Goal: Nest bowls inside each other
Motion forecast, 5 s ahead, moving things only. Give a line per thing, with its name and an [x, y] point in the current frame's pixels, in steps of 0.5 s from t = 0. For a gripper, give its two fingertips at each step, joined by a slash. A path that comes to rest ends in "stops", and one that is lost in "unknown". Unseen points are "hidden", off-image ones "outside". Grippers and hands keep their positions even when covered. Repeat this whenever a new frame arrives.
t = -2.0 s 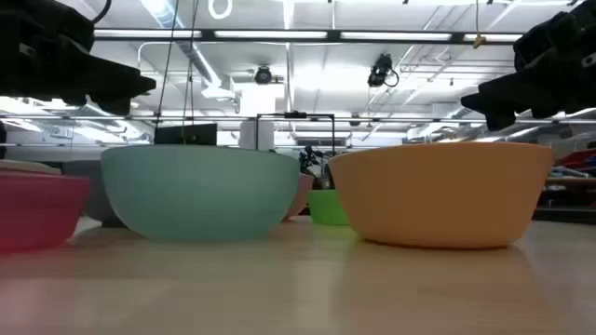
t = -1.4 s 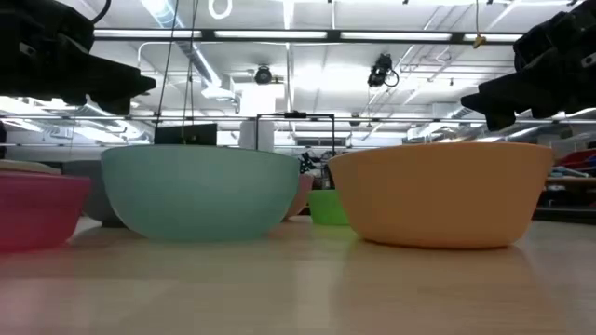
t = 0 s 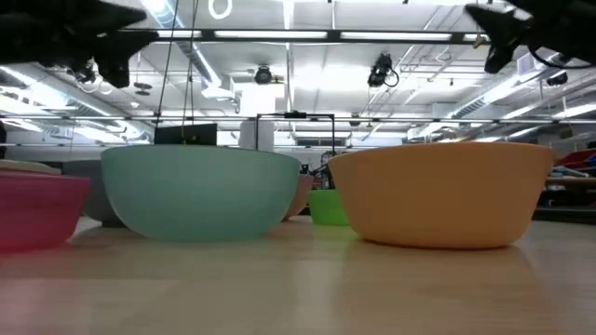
orange bowl: [441, 194] [441, 194] [441, 194] [441, 194] [441, 194] [441, 194] [441, 194] [441, 194] [441, 193] [426, 167] [338, 42]
robot's left gripper: [158, 38]/[147, 21] [193, 10]/outside [190, 41]/[191, 27] [195, 64]/[196, 52] [195, 94]/[197, 87] [171, 79]/[171, 74] [173, 77]/[172, 70] [174, 77]/[173, 70] [176, 75]/[176, 68] [177, 75]/[177, 68] [189, 66]/[190, 59]
robot's right gripper: outside/[462, 10] [388, 32]/[388, 49] outside/[343, 22] outside outside/[310, 8] [352, 86]/[355, 95] [468, 118]/[477, 139] [480, 138]/[494, 152] [489, 182]/[503, 192] [486, 200]/[486, 200] [344, 82]/[344, 82]

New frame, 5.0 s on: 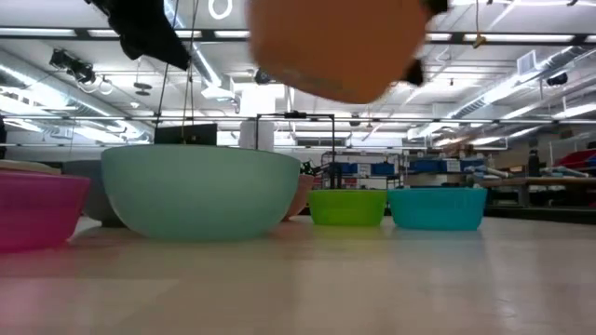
mint green bowl: [200, 193] [205, 192] [210, 192] [224, 192] stops
orange bowl: [338, 42] [281, 98] [223, 154] [225, 177] stops
gray bowl: [130, 193] [130, 193] [130, 193] [130, 193] [130, 193] [133, 192] [135, 192] [138, 191] [181, 174] [207, 111] [218, 153]
robot's left gripper: [189, 66]/[190, 59] [194, 60]/[195, 54] [194, 61]/[195, 54] [170, 85]/[173, 83] [118, 145]/[127, 146] [108, 172]/[116, 176] [128, 163]/[136, 164] [129, 180]/[136, 184] [159, 170]/[159, 170] [205, 110]/[205, 110] [214, 121]/[218, 115]
robot's right gripper: [344, 82]/[344, 82] [253, 132]/[253, 132] [255, 145]/[258, 148] [288, 118]/[299, 128] [326, 42]/[336, 52] [325, 62]/[336, 70] [327, 67]/[337, 74] [327, 67]/[338, 74] [328, 68]/[339, 75] [331, 70]/[342, 77] [334, 72]/[345, 79]

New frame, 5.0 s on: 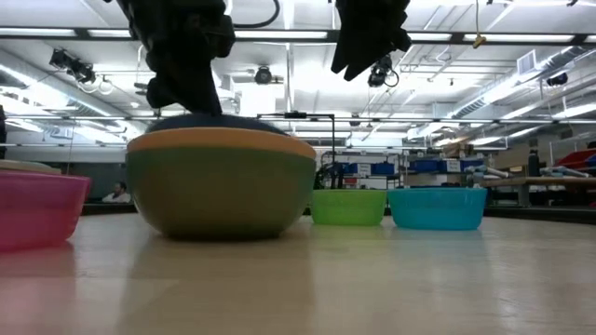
robot's left gripper: [214, 121]/[218, 114] [235, 72]/[240, 60] [199, 23]/[203, 17] [193, 27]/[197, 22] [191, 27]/[196, 24] [191, 26]/[197, 24] [191, 26]/[196, 25] [192, 26]/[197, 24] [192, 26]/[197, 24] [192, 25]/[197, 24] [165, 36]/[170, 36]
robot's right gripper: [335, 72]/[345, 79] [323, 77]/[334, 81] [244, 113]/[254, 125] [236, 105]/[247, 115] [245, 144]/[257, 153] [261, 172]/[272, 174] [253, 162]/[264, 165] [253, 157]/[262, 161] [268, 186]/[278, 187] [270, 183]/[270, 183] [235, 98]/[235, 98]

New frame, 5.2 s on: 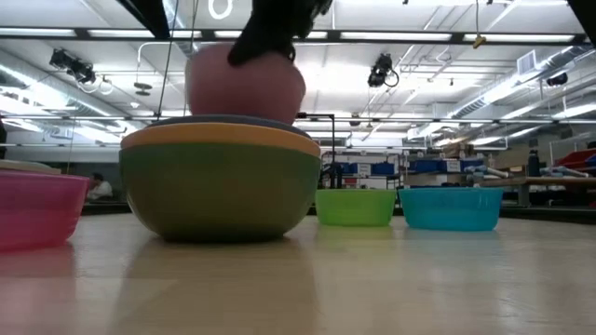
mint green bowl: [220, 191] [220, 191] [220, 191] [215, 191] [210, 192] stops
orange bowl: [220, 176] [220, 176] [220, 176] [215, 177] [211, 179] stops
gray bowl: [222, 164] [222, 164] [221, 166] [216, 168] [211, 171] [207, 173] stops
salmon pink bowl: [244, 89] [241, 90] [226, 110] [220, 116] [213, 123] [207, 129] [208, 150] [209, 155] stops
robot's left gripper: [163, 39]/[168, 39] [157, 46]/[162, 47] [152, 41]/[156, 40] [151, 40]/[155, 39] [152, 40]/[156, 39] [152, 40]/[156, 39] [152, 40]/[156, 39] [127, 48]/[130, 44] [12, 127]/[13, 122] [9, 149]/[8, 146] [9, 180]/[2, 180]
robot's right gripper: [234, 64]/[234, 64] [232, 21]/[233, 34] [228, 14]/[232, 45] [231, 27]/[235, 58] [248, 22]/[249, 52] [235, 55]/[236, 80] [219, 72]/[222, 92] [254, 3]/[255, 24] outside/[351, 9] [345, 18]/[349, 26] [345, 18]/[349, 26]

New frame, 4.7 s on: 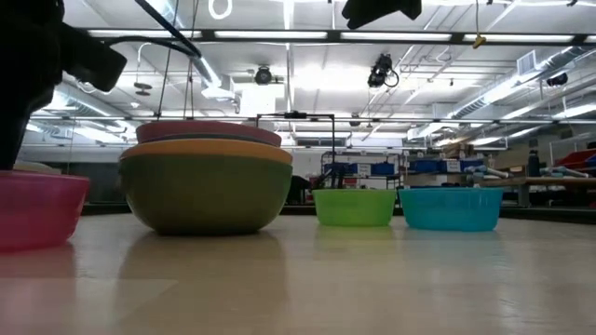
translucent magenta bowl: [15, 211] [15, 211] [8, 210] [27, 124] hidden hidden hidden hidden hidden hidden hidden
translucent lime green bowl: [355, 207] [355, 207] [355, 207] [355, 207] [355, 207] [355, 207] [355, 207] [352, 207] [348, 207] [355, 194] [300, 81]
translucent turquoise bowl: [451, 208] [451, 208] [451, 208] [451, 208] [451, 208] [451, 208] [451, 208] [451, 208] [451, 208] [462, 209] [473, 209]
robot's left gripper: [5, 167]/[1, 167] [24, 184]/[19, 184] outside outside [168, 68]/[168, 68] [209, 116]/[210, 115] [219, 116]/[225, 104] [231, 72]/[236, 55] [225, 75]/[229, 62] [225, 76]/[230, 66] [232, 74]/[239, 66]
robot's right gripper: [345, 18]/[349, 26] [345, 18]/[349, 26] [344, 19]/[349, 27] [344, 21]/[348, 29] [344, 22]/[348, 30] [350, 31]/[355, 38] [365, 83]/[370, 87] [350, 114]/[354, 121] [335, 199]/[341, 200] [344, 217]/[345, 217] [284, 70]/[284, 70]

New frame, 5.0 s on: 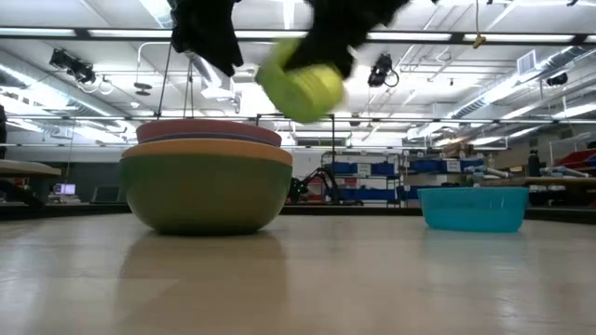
translucent lime green bowl: [300, 81] [227, 108] [212, 124] [207, 132] hidden hidden hidden hidden hidden hidden hidden
translucent turquoise bowl: [473, 209] [473, 209] [473, 209] [473, 209] [473, 209] [473, 209] [473, 209] [473, 209] [473, 209] [445, 183] [341, 100]
robot's left gripper: [232, 74]/[239, 66] [247, 19]/[254, 6] [213, 22]/[218, 10] [212, 17]/[218, 7] [212, 17]/[218, 7] [177, 25]/[182, 17] [162, 9]/outside [161, 4]/outside [165, 2]/outside [165, 2]/outside outside
robot's right gripper: [284, 70]/[284, 70] [206, 83]/[208, 89] [267, 76]/[273, 87] [203, 107]/[213, 120] [203, 62]/[212, 75] [346, 145]/[350, 143] [406, 113]/[409, 111] [457, 137]/[460, 136] [450, 195]/[455, 197] [439, 223]/[439, 223] [327, 84]/[327, 84]

